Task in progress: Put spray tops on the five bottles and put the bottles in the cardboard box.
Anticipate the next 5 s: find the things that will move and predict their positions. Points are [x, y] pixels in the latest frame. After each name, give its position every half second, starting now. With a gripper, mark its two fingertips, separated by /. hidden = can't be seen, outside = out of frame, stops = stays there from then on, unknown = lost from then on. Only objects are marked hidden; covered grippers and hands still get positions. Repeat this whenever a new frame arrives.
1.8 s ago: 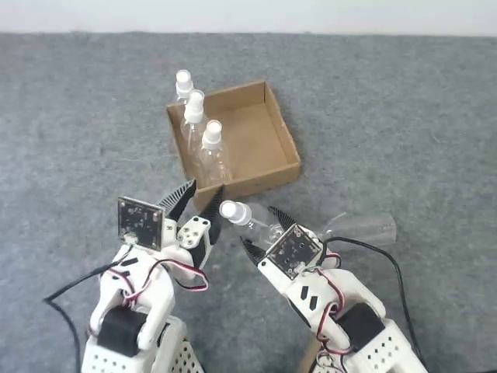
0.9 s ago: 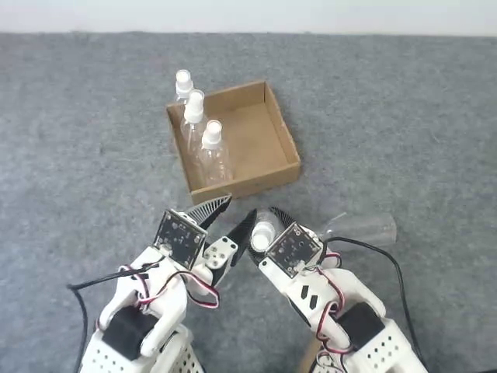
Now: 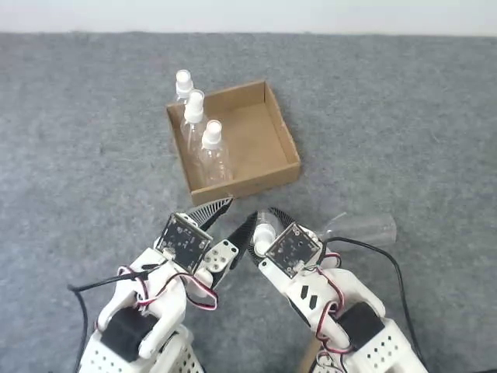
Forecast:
clear bottle with white spray top: [266, 230] [269, 227] [269, 228] [270, 227] [276, 212] [281, 165] [267, 133] [253, 101] hidden hidden hidden
left gripper: [233, 197]/[258, 211] [186, 190]/[214, 195] [141, 197]/[170, 198] [105, 203]/[136, 200] [107, 205]/[138, 203] [108, 207]/[139, 204] [106, 207]/[136, 205] stops
right gripper: [248, 238]/[270, 207] [249, 227]/[276, 202] [250, 228]/[277, 204] [250, 227]/[278, 203] [252, 208]/[283, 184] [254, 164]/[293, 140] [248, 140]/[283, 122] [241, 116]/[273, 104] [239, 109]/[269, 100] [239, 114]/[269, 105] [240, 119]/[269, 110]

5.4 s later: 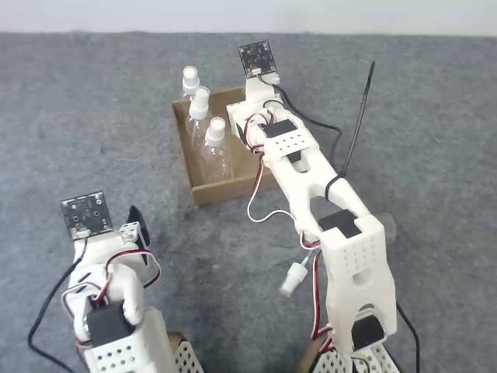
right gripper: [240, 119]/[273, 109] [240, 117]/[276, 107] [241, 111]/[279, 102] [241, 105]/[282, 96] [245, 110]/[288, 98] [271, 150]/[308, 123] [305, 195]/[337, 159] [331, 235]/[351, 191] [344, 249]/[356, 205] [347, 250]/[357, 209] [347, 244]/[363, 208]

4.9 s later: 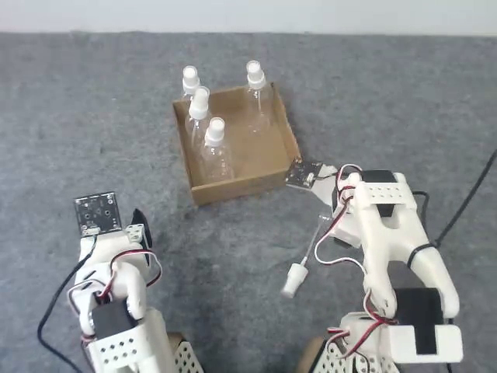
clear uncapped bottle: [358, 224] [359, 220] [359, 219] [361, 216] [367, 200] [367, 179] [373, 165] [411, 171] [433, 177] stops
left gripper: [107, 211]/[137, 208] [107, 211]/[137, 208] [107, 211]/[137, 208] [107, 211]/[137, 208] [107, 211]/[137, 208] [107, 211]/[137, 208] [105, 209]/[147, 208] [147, 208]/[207, 221] [202, 219]/[257, 250] [239, 235]/[285, 273] [261, 249]/[300, 285]
right gripper: [347, 246]/[361, 207] [346, 237]/[372, 209] [347, 236]/[370, 208] [350, 233]/[372, 205] [350, 214]/[382, 198] [344, 181]/[386, 178] [351, 157]/[393, 163] [392, 156]/[431, 173] [416, 158]/[453, 181] [419, 160]/[455, 183] [419, 161]/[454, 184]

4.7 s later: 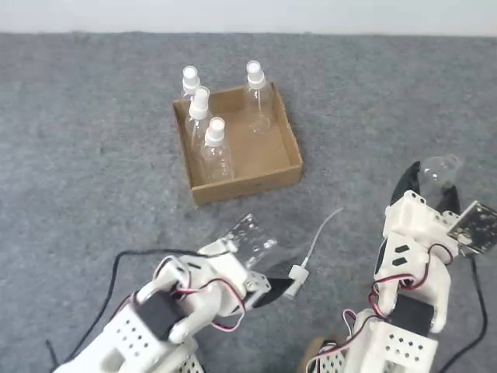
white spray top with tube: [305, 263] [305, 263] hidden hidden hidden [281, 222] [225, 187] [168, 161] [119, 165] [110, 169] [95, 199]
left gripper: [252, 241]/[295, 281] [268, 254]/[304, 288] [281, 264]/[306, 285] [286, 264]/[303, 276] [286, 257]/[300, 268] [267, 239]/[279, 246] [221, 203]/[233, 205] [173, 175]/[186, 172] [132, 179]/[144, 173] [122, 187]/[133, 180] [100, 208]/[105, 195]

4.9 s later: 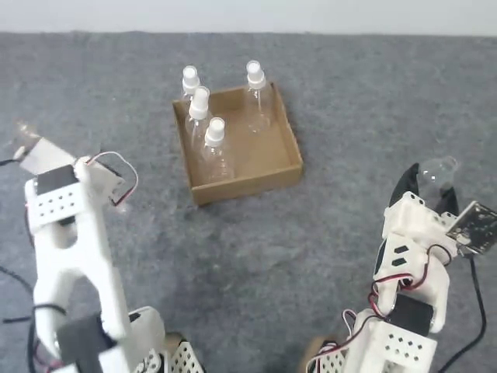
clear uncapped bottle: [434, 181] [434, 181] [434, 181] [429, 181] [424, 180] stops
white spray top with tube: [95, 197] [94, 205] [93, 207] [93, 207] [93, 207] [95, 216] [97, 225] [97, 225] [97, 225] [97, 225] [94, 228]
left gripper: [101, 207]/[106, 196] [95, 214]/[100, 194] [82, 212]/[89, 184] [58, 205]/[71, 177] [53, 208]/[68, 183] [58, 222]/[78, 206] [55, 227]/[82, 220] [51, 221]/[80, 211] [79, 224]/[106, 208] [102, 229]/[126, 216] [115, 225]/[127, 218]
right gripper: [418, 162]/[453, 186] [418, 162]/[453, 186] [418, 162]/[453, 186] [412, 163]/[448, 185] [407, 163]/[444, 183] stops

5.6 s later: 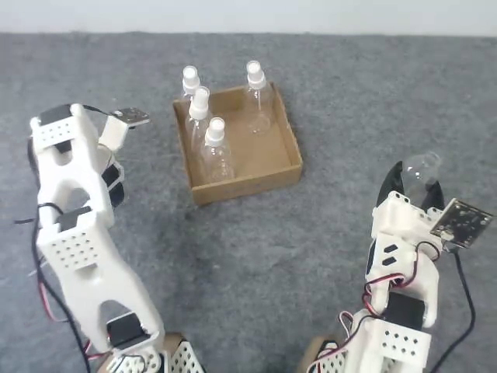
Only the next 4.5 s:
clear uncapped bottle: [419, 177] [419, 177] [419, 177] [397, 179] [375, 182] [351, 186] [314, 199] [276, 211] [259, 218] [254, 218]
white spray top with tube: [85, 215] [76, 199] [80, 206] [97, 203] [114, 200] [131, 194] [143, 175] [155, 156] [163, 159] [162, 166]
left gripper: [106, 211]/[118, 204] [94, 194]/[106, 186] [102, 194]/[115, 186] [109, 174]/[122, 168] [116, 154]/[130, 149] [123, 134]/[138, 131] [131, 115]/[146, 113] [138, 95]/[154, 95] [139, 104]/[154, 103] [131, 115]/[147, 113]
right gripper: [401, 161]/[438, 180] [401, 161]/[438, 180] [401, 161]/[438, 180] [378, 165]/[416, 179] [355, 169]/[395, 177] [329, 176]/[369, 177] [290, 194]/[327, 185] [252, 212]/[286, 192] [234, 220]/[267, 196] [227, 219]/[259, 194]

